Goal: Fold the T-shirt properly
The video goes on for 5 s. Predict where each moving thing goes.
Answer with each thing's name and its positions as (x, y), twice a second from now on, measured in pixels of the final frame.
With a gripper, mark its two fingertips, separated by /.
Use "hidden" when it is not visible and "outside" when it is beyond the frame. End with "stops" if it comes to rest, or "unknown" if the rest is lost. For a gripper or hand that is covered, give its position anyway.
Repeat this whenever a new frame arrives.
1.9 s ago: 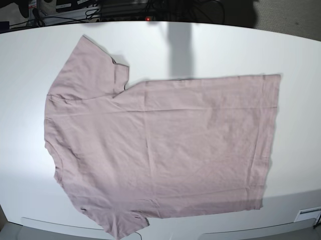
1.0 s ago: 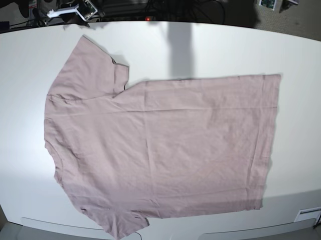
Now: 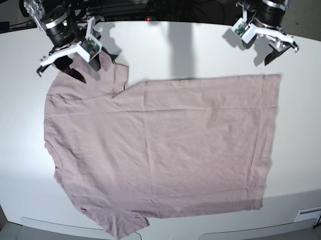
robot's left gripper: (261, 60)/(245, 45) (266, 75)/(255, 59) (273, 82)/(263, 66) (263, 81)/(257, 66) (262, 73)/(262, 73) (263, 73)/(263, 73) (263, 73)/(263, 73) (263, 73)/(263, 73) (263, 73)/(263, 73) (264, 74)/(264, 73) (268, 82)/(268, 81)
robot's right gripper: (98, 65)/(87, 77) (104, 51)/(95, 65) (103, 59)/(94, 73) (106, 63)/(97, 76) (106, 63)/(97, 76) (103, 42)/(94, 59) (91, 31)/(83, 50) (82, 35)/(74, 53) (80, 43)/(80, 44) (84, 45)/(84, 45) (79, 77)/(79, 78)

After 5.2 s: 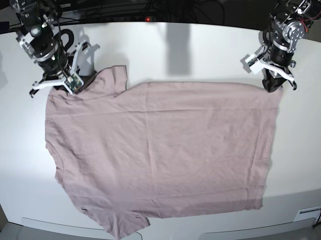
pink T-shirt: (157, 145) (157, 158) (161, 156) (160, 155) (160, 157) (156, 161) stops
robot's left gripper: (271, 87)/(271, 86) (290, 133)/(289, 133) (289, 127)/(289, 126) (283, 129)/(283, 129) (280, 138)/(280, 138) (279, 159)/(279, 159) stops
robot's right gripper: (79, 91)/(79, 91) (83, 118)/(82, 119) (82, 121)/(81, 121) (83, 122)/(83, 122) (78, 141)/(78, 141) (81, 175)/(80, 175) (93, 138)/(84, 148) (118, 92)/(112, 109) (140, 84)/(135, 103) (146, 91)/(141, 109) (135, 96)/(131, 110)

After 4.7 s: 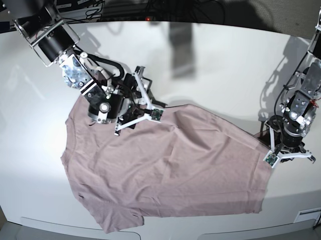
pink T-shirt: (155, 160) (155, 160) (155, 160) (155, 160) (154, 165) (153, 170) (153, 172) stops
robot's left gripper: (279, 159)/(278, 158) (279, 159)/(279, 158) (279, 159)/(279, 158) (279, 159)/(279, 158) (278, 160)/(278, 160) (275, 177)/(275, 177) (262, 173)/(261, 173) (263, 164)/(263, 164) (263, 165)/(263, 165) (275, 168)/(265, 163) (253, 162)/(241, 156)
robot's right gripper: (143, 93)/(138, 111) (132, 101)/(130, 108) (136, 108)/(136, 109) (137, 123)/(136, 124) (135, 160)/(135, 161) (118, 183)/(117, 184) (110, 174)/(110, 176) (108, 181)/(107, 182) (118, 194)/(118, 195) (127, 179)/(112, 198) (123, 154)/(102, 165)

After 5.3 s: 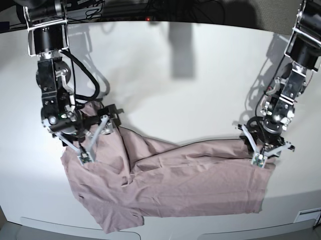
pink T-shirt: (153, 174) (153, 174) (153, 174) (152, 168) stops
robot's left gripper: (257, 157)/(247, 152) (260, 155)/(249, 154) (259, 148)/(249, 147) (269, 148)/(259, 147) stops
robot's right gripper: (107, 135)/(87, 143) (102, 122)/(81, 128) (108, 115)/(88, 121) (66, 110)/(48, 118) (51, 123)/(32, 130) (95, 141)/(78, 154) (129, 152)/(108, 156) (128, 154)/(118, 156) (131, 152)/(113, 155) (130, 146)/(118, 148) (125, 154)/(124, 154)

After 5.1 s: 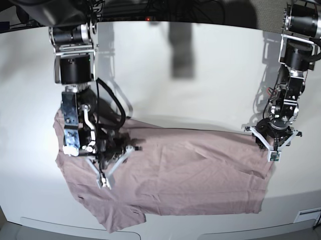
pink T-shirt: (152, 167) (152, 168) (152, 169) (152, 170) (153, 170) (153, 170) (153, 170) (153, 170) (158, 168) (168, 165) (168, 165)
robot's left gripper: (268, 149)/(258, 147) (268, 149)/(258, 147) (272, 150)/(262, 147) (265, 167)/(255, 165) (242, 152)/(232, 150) (244, 149)/(234, 147) (243, 152)/(232, 150) (242, 153)/(233, 151) (255, 143)/(246, 141) (262, 141)/(254, 139) (262, 141)/(254, 139)
robot's right gripper: (124, 162)/(123, 162) (113, 183)/(112, 184) (141, 163)/(129, 169) (115, 168)/(103, 175) (100, 123)/(88, 127) (90, 126)/(77, 129) (95, 131)/(84, 134) (91, 131)/(80, 134) (76, 121)/(66, 124) (71, 133)/(60, 135) (146, 121)/(136, 130)

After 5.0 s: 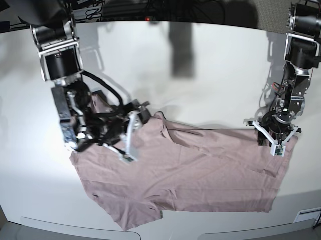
pink T-shirt: (168, 165) (168, 165) (168, 165) (168, 165) (168, 165) (169, 166) (169, 167) (170, 166) (170, 162) (171, 153) (172, 148)
robot's left gripper: (262, 141)/(254, 139) (262, 141)/(254, 139) (262, 141)/(254, 139) (262, 141)/(254, 139) (262, 141)/(254, 139) (262, 141)/(254, 139) (262, 140)/(254, 138) (262, 140)/(254, 138) (261, 137)/(252, 135) (265, 117)/(257, 113) (265, 102)/(256, 98)
robot's right gripper: (146, 121)/(136, 130) (172, 121)/(163, 132) (170, 127)/(160, 137) (166, 124)/(160, 130) (163, 135)/(163, 136) (141, 173)/(141, 174) (120, 178)/(112, 181) (132, 165)/(118, 172) (121, 122)/(108, 128) (114, 107)/(102, 114) (106, 83)/(93, 91)

